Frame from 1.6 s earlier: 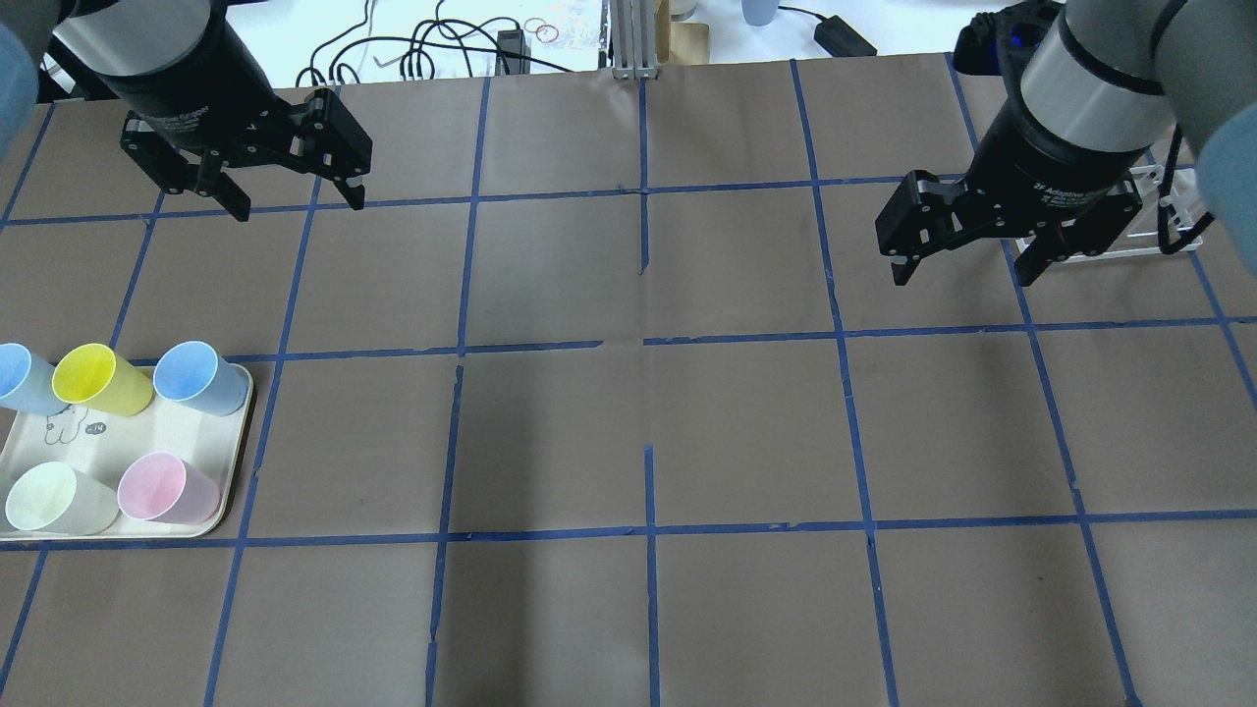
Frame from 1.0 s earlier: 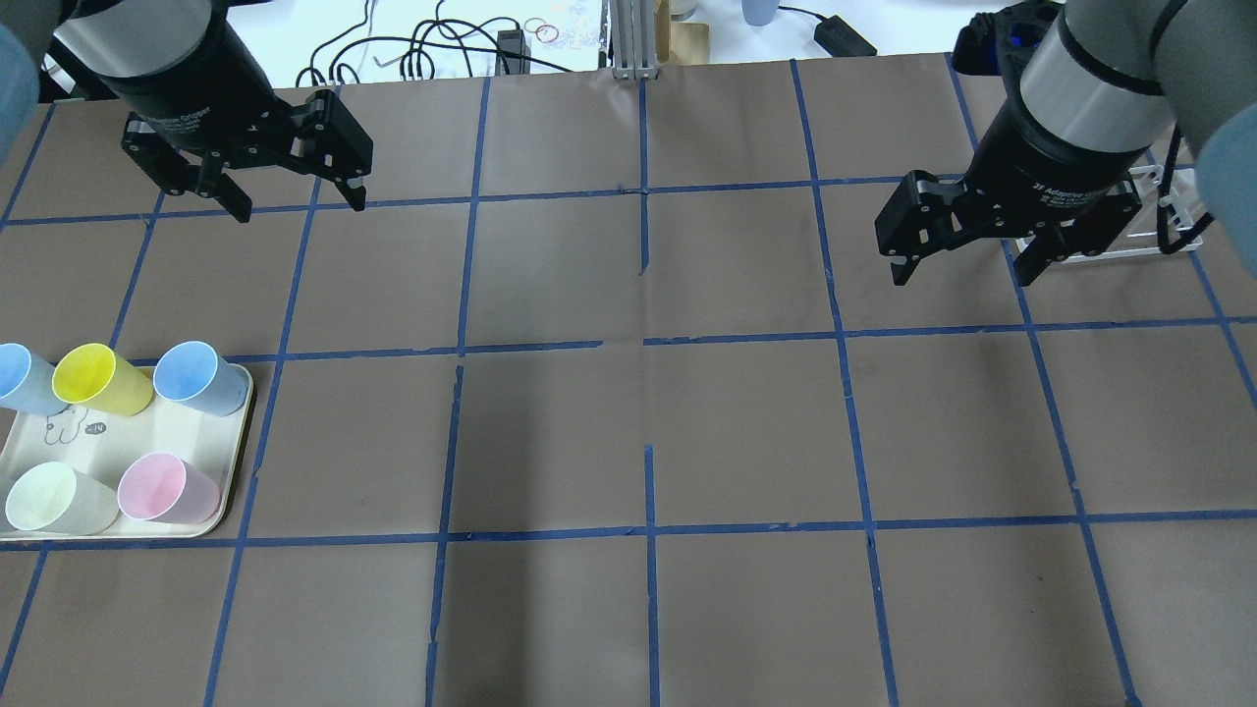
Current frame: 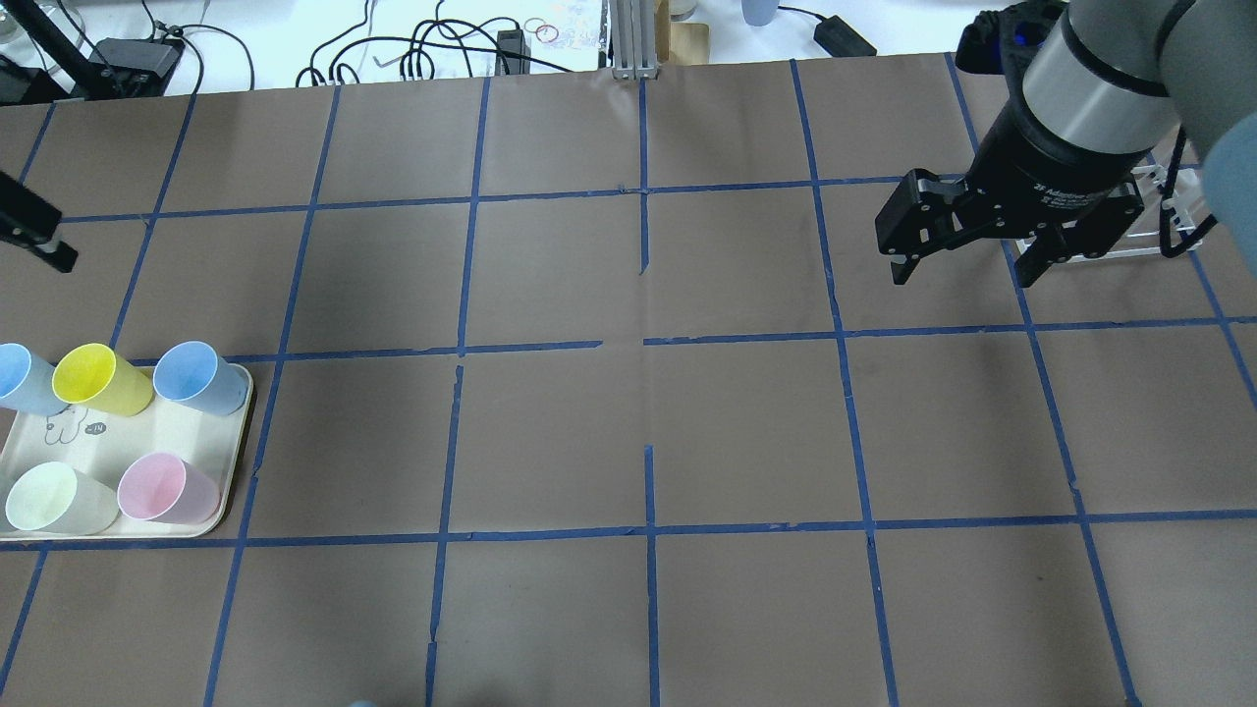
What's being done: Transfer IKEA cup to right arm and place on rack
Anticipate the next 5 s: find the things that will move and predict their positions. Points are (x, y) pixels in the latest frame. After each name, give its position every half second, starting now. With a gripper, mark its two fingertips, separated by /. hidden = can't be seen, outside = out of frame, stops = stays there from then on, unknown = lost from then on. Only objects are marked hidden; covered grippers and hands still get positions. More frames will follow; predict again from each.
light blue cup: (26, 379) (26, 379) (26, 379) (26, 379) (26, 379) (25, 381) (20, 383) (9, 373) (0, 363) hidden (122, 186)
robot's left gripper: outside/(40, 273) outside outside outside outside outside outside outside outside outside (79, 185)/(80, 184)
robot's right gripper: (900, 275)/(1012, 278) (879, 272)/(989, 279) (775, 241)/(870, 269) (686, 150)/(758, 222) (704, 74)/(733, 180) (710, 31)/(706, 155) (707, 29)/(699, 154) (707, 25)/(697, 145) (701, 23)/(690, 145) (689, 31)/(680, 154) (692, 30)/(682, 153)

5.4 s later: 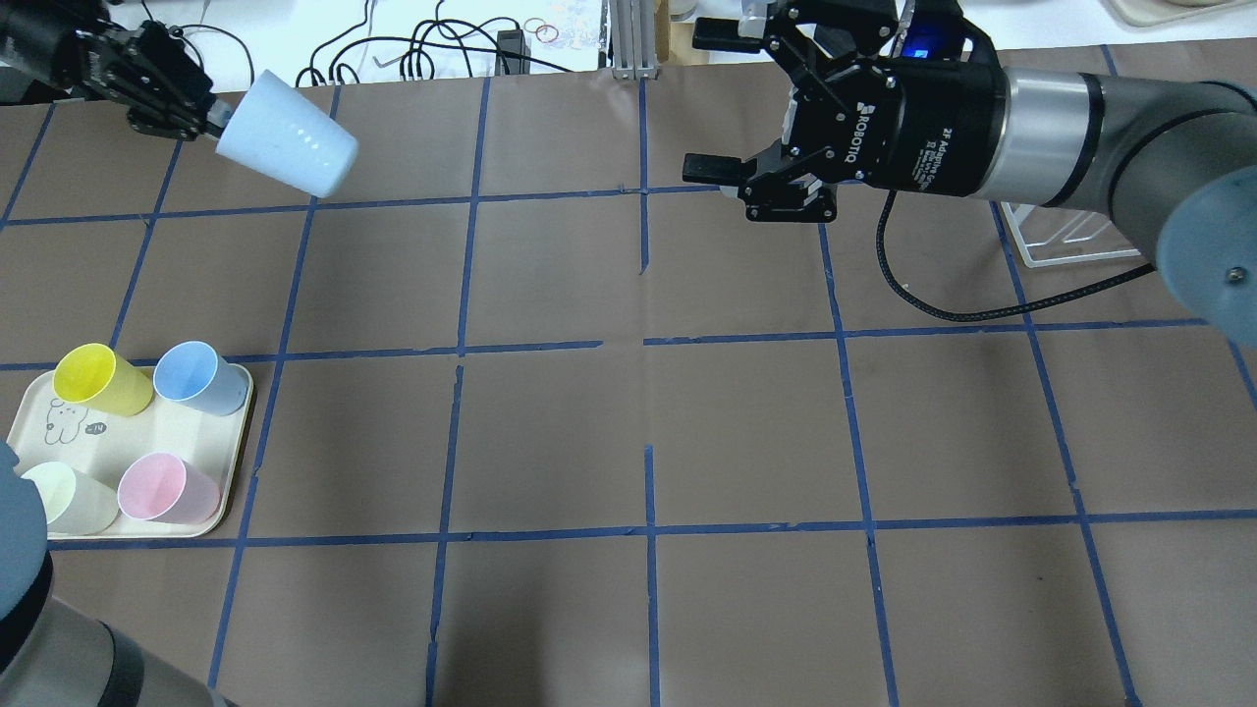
light blue cup: (287, 136) (402, 156) (536, 159) (617, 140) (632, 138) (635, 131) (638, 125) (638, 124) (638, 124) (640, 116) (685, 90)
robot's left gripper: (256, 145)/(257, 144) (411, 181)/(411, 179) (508, 187)/(509, 185) (584, 160)/(585, 159) (599, 164)/(600, 163) (602, 147)/(602, 146) (603, 151)/(603, 149) (603, 151)/(603, 149) (604, 152)/(604, 150) (603, 159)/(604, 142) (587, 164)/(587, 114)
robot's right gripper: (692, 39)/(682, 162) (696, 42)/(685, 160) (697, 42)/(686, 157) (697, 51)/(685, 167) (693, 63)/(681, 184) (688, 68)/(678, 191) (688, 54)/(676, 185) (674, 72)/(667, 169) (675, 71)/(667, 164) (679, 65)/(671, 158) (720, 40)/(707, 133)

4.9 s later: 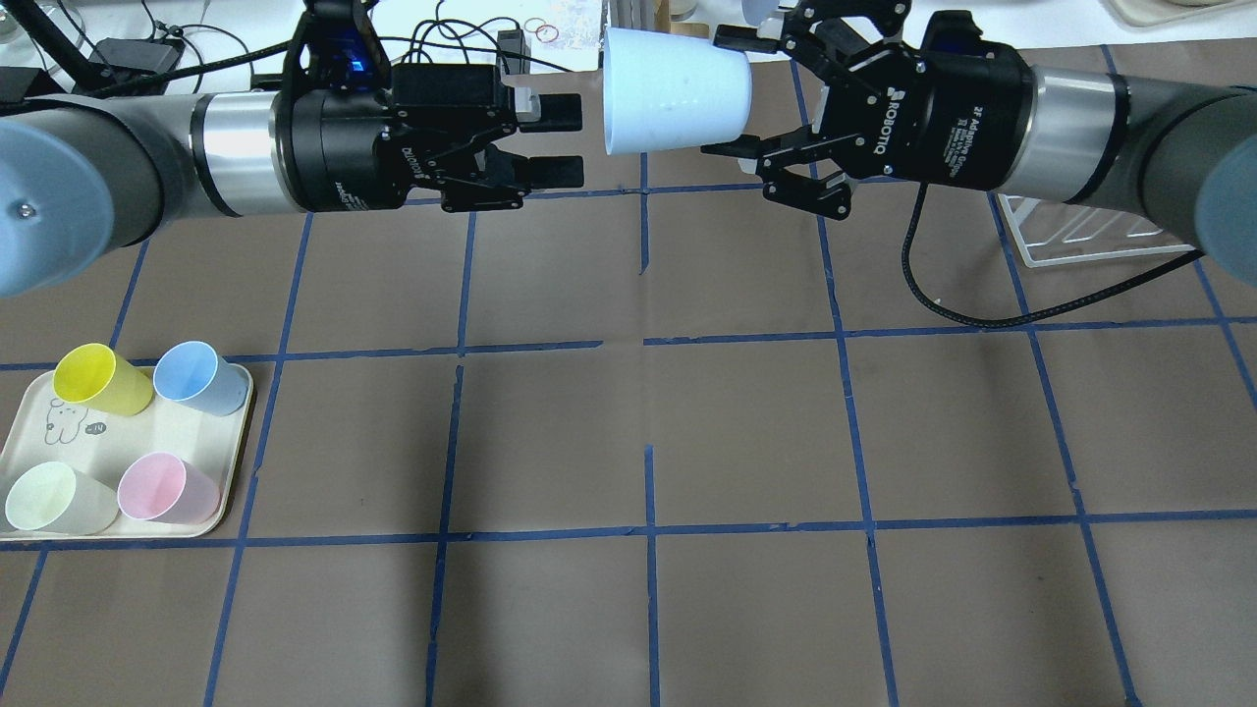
light blue cup: (674, 92) (763, 90) (859, 192) (965, 256) (1052, 265) (1119, 222) (1162, 186) (1185, 186) (1186, 185) (1169, 182) (1148, 178)
robot's left gripper: (592, 163)/(592, 121) (557, 177)/(554, 104) (525, 235)/(551, 171) (438, 277)/(508, 251) (320, 222)/(412, 218) (297, 205)/(399, 205) (267, 245)/(372, 245) (249, 225)/(352, 216) (251, 219)/(355, 210) stops
robot's right gripper: (710, 45)/(698, 138) (801, 32)/(789, 122) (866, 130)/(892, 199) (977, 221)/(1033, 249) (1057, 225)/(1120, 222) (1122, 179)/(1183, 168) (1153, 159)/(1209, 142) (1176, 164)/(1229, 146) (1177, 161)/(1229, 144) (1162, 159)/(1214, 145) (1134, 156)/(1185, 143)

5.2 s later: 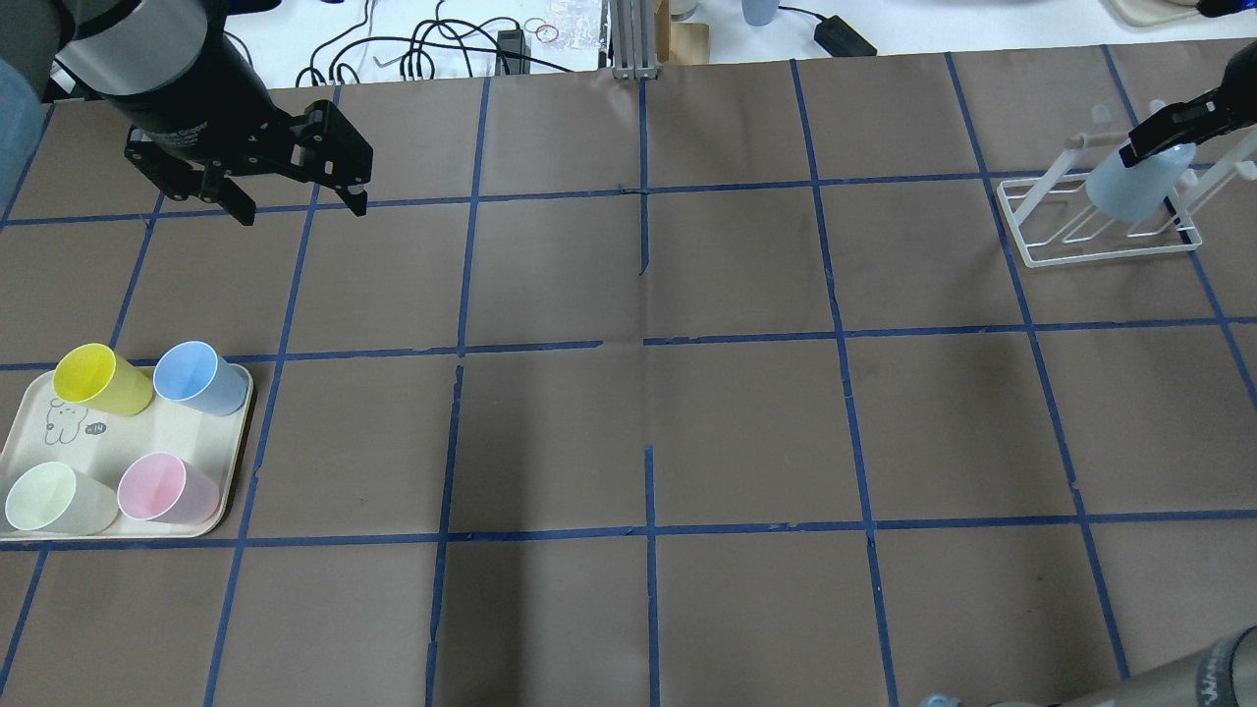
light blue cup: (1139, 175) (1130, 187) (1119, 199) (1111, 209) stops
robot's right gripper: (1128, 155)/(1179, 141) (1118, 164)/(1168, 150) (1107, 178)/(1154, 166) (1101, 186)/(1148, 174) (1095, 187)/(1158, 172) (1109, 178)/(1180, 163) (1131, 174)/(1220, 173) (1019, 193)/(1123, 196) (879, 228)/(983, 235) (879, 290)/(988, 297) (897, 321)/(1012, 329)

